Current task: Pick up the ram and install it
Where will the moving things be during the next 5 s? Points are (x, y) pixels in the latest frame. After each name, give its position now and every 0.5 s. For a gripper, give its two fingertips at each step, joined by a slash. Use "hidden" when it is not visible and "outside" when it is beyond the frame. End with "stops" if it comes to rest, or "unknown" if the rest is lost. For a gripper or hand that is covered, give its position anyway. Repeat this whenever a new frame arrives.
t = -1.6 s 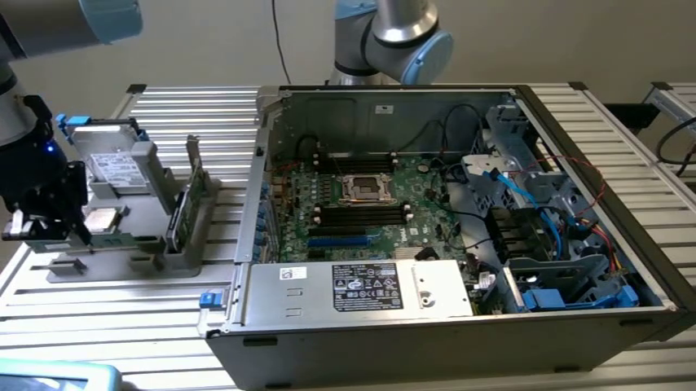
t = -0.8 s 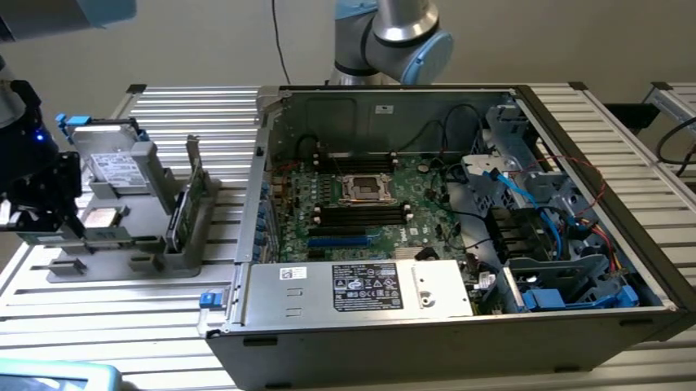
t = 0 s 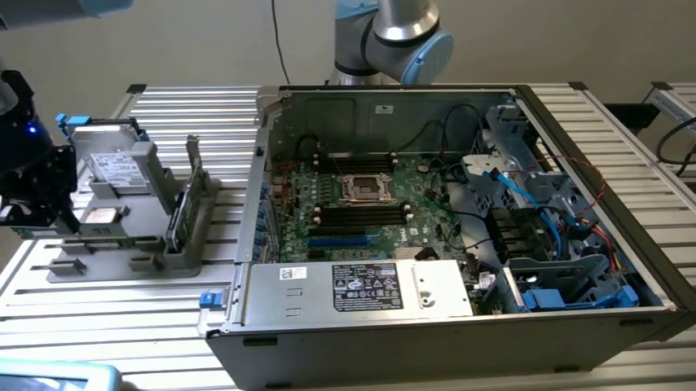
green RAM stick: (67, 230) (64, 224) (60, 219) (60, 212) (64, 204) (73, 193) (82, 179) (90, 163) (100, 148) (113, 131) (127, 115)
gripper: (69, 229)/(68, 231) (68, 228)/(67, 230) (60, 218)/(59, 221) (58, 210)/(57, 212) (67, 202)/(65, 204) (76, 191)/(75, 194) (83, 176)/(82, 178) (93, 160)/(91, 162) (105, 143)/(104, 145) (119, 127)/(118, 129) (134, 109)/(133, 112)

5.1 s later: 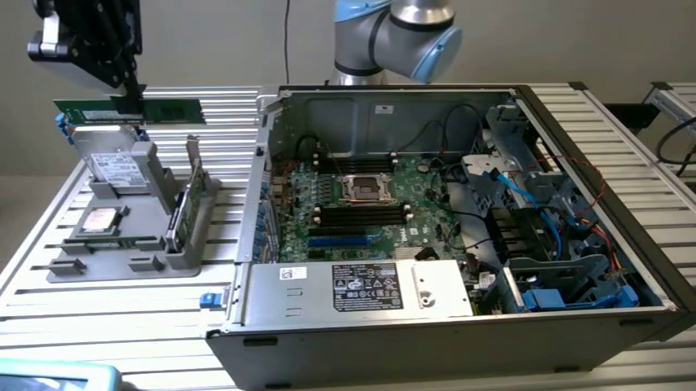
green RAM stick: (129, 112) (145, 105) (158, 101) (180, 102) (206, 103) (230, 104) (254, 106) (278, 107) (301, 109) (323, 111) (338, 116)
gripper: (138, 106)/(136, 108) (159, 97)/(158, 99) (168, 97)/(167, 99) (191, 98)/(190, 100) (215, 98)/(214, 101) (239, 100)/(238, 102) (262, 102)/(262, 104) (285, 103)/(285, 105) (308, 104)/(308, 106) (330, 106)/(330, 108) (349, 109)/(349, 111)

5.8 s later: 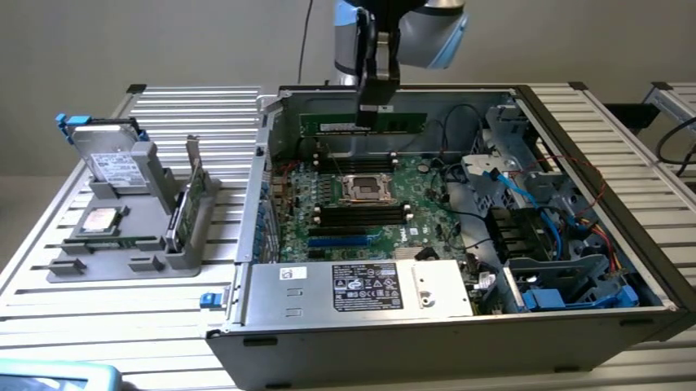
green RAM stick: (363, 124) (367, 129) (367, 135) (366, 139) (364, 141) stops
gripper: (366, 119)/(367, 122) (370, 126)/(370, 128) (369, 131)/(369, 133) (368, 134)/(368, 136) (366, 136)/(366, 138) (364, 137)/(365, 139) stops

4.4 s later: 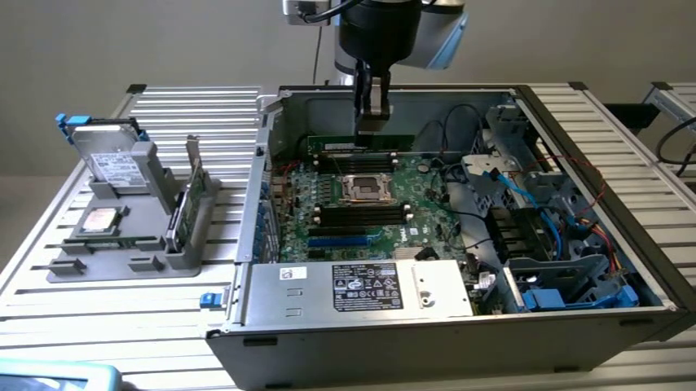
green RAM stick: (361, 144) (361, 144) (360, 148) (360, 153) (360, 157) (362, 162) (365, 166) (369, 172) (373, 177) (373, 181) (372, 185)
gripper: (362, 139)/(362, 141) (362, 140)/(362, 141) (361, 144)/(362, 146) (361, 149)/(361, 151) (361, 153)/(362, 155) (362, 157)/(363, 159) (364, 162)/(364, 164) (370, 167)/(370, 169) (374, 172)/(374, 174) (374, 176)/(374, 178) (373, 181)/(374, 183)

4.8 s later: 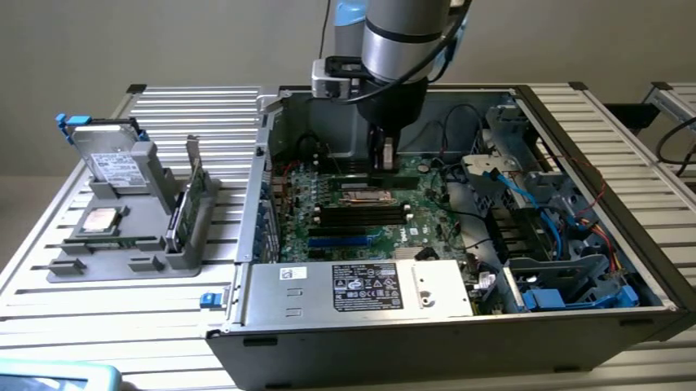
green RAM stick: (373, 184) (371, 188) (369, 192) (366, 196) (365, 199) (364, 201) (364, 205) stops
gripper: (373, 179)/(374, 181) (373, 183)/(373, 185) (369, 188)/(369, 190) (365, 191)/(365, 193) (364, 193)/(365, 195) (364, 197)/(365, 198) (364, 201)/(364, 202) stops

